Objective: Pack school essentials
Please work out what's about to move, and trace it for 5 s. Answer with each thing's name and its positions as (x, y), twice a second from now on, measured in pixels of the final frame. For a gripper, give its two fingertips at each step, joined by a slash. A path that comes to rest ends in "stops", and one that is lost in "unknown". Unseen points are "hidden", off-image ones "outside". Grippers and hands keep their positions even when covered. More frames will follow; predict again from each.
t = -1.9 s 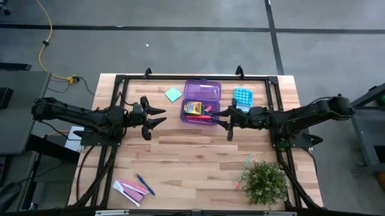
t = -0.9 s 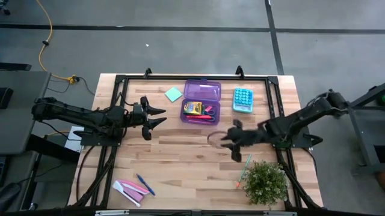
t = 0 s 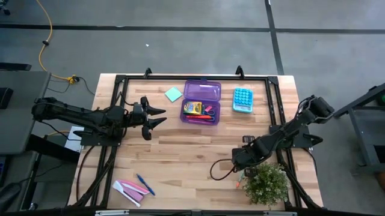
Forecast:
teal pencil with orange eraser: (244, 171) (244, 171) (244, 171) (244, 171) (244, 170) (245, 169) (239, 164) (214, 145) (198, 122) (196, 121) (198, 115)
robot's left gripper: (166, 112)/(167, 118) (166, 112)/(167, 118) (167, 116)/(167, 122) (166, 114)/(167, 120) (167, 114)/(167, 121) (167, 114)/(167, 121) (167, 114)/(167, 121) (166, 114)/(167, 120) (169, 113)/(170, 120) (174, 115)/(175, 122) (174, 115)/(175, 122)
robot's right gripper: (245, 161)/(245, 156) (237, 154)/(241, 152) (244, 154)/(249, 154) (245, 160)/(250, 161) (242, 159)/(247, 159) (244, 158)/(244, 158) (240, 154)/(240, 154) (207, 136)/(207, 136) (196, 115)/(196, 115) (196, 119)/(196, 119) (197, 114)/(197, 114)

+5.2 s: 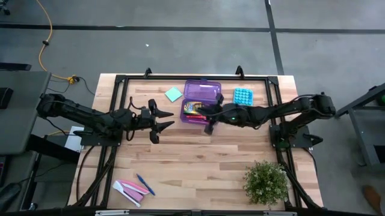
teal pencil with orange eraser: (199, 112) (197, 116) (196, 118) (196, 118) (198, 119) (201, 121) (204, 123) stops
purple pencil case: (201, 102) (201, 102) (201, 102) (202, 102) (204, 104) (206, 106) (208, 108) stops
robot's left gripper: (174, 115)/(175, 122) (174, 115)/(174, 121) (174, 115)/(174, 121) (174, 115)/(174, 121) (174, 114)/(174, 121) (173, 114)/(174, 121) (174, 115)/(174, 121) (174, 115)/(174, 122) (175, 122)/(174, 129) (174, 118)/(174, 125) (175, 123)/(175, 130)
robot's right gripper: (197, 110)/(197, 110) (192, 111)/(192, 111) (197, 114)/(197, 114) (198, 115)/(198, 115) (198, 117)/(198, 116) (197, 122)/(197, 122) (198, 123)/(198, 122) (204, 118)/(206, 113) (207, 113)/(209, 108) stops

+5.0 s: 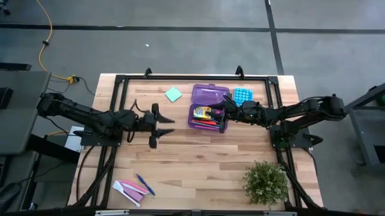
blue pen: (146, 184) (146, 184) (146, 184) (146, 184) (147, 182) (156, 173) (164, 164) (186, 145) (206, 135) stops
robot's left gripper: (175, 123)/(175, 130) (155, 162)/(152, 169) (142, 173)/(137, 179) (142, 174)/(138, 179) (142, 175)/(139, 178) (142, 177)/(141, 177) (147, 170)/(146, 170) (171, 136)/(171, 136) (178, 129)/(178, 129) (174, 121)/(174, 121) (173, 120)/(173, 120)
robot's right gripper: (206, 112)/(207, 106) (206, 112)/(207, 106) (206, 112)/(207, 106) (206, 112)/(207, 107) (206, 112)/(207, 107) (206, 112)/(207, 107) (206, 112)/(207, 107) (206, 113)/(207, 107) (206, 113)/(207, 107) (205, 121)/(206, 116) (208, 137)/(209, 132)

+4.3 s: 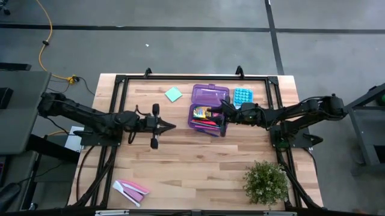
blue pen: (208, 133) (208, 133) (208, 133) (208, 133) (207, 133) (207, 133) (206, 134) (207, 135) (205, 127) (204, 121) (204, 120)
robot's right gripper: (206, 117)/(207, 111) (207, 131)/(209, 125) (205, 135)/(207, 131) (206, 127)/(206, 127) (205, 134)/(205, 132) (205, 138)/(206, 132) (207, 135)/(207, 135) (210, 134)/(210, 134) (198, 127)/(198, 127) (195, 122)/(195, 122) (196, 115)/(196, 115)

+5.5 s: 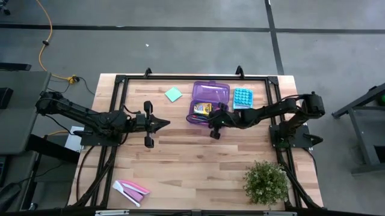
robot's left gripper: (170, 122)/(170, 122) (170, 122)/(170, 122) (170, 122)/(170, 122) (170, 122)/(170, 122) (170, 122)/(170, 122) (170, 122)/(170, 122) (170, 122)/(170, 122) (170, 122)/(170, 122) (175, 109)/(176, 111) (173, 103)/(176, 106) (172, 100)/(175, 103)

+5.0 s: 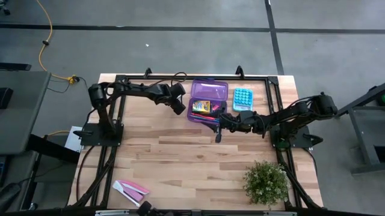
light teal sticky note pad: (173, 94) (173, 94) (173, 94) (173, 94) (173, 95) (172, 94) (173, 100) (170, 109) (167, 119) hidden hidden
robot's left gripper: (172, 100)/(175, 103) (171, 98)/(174, 101) (171, 99)/(171, 99) (171, 99)/(171, 99) (172, 98)/(172, 98) (169, 93)/(169, 93) (169, 99)/(169, 99) (167, 119)/(167, 119) (165, 119)/(165, 119) (179, 117)/(180, 118) (176, 117)/(180, 121)

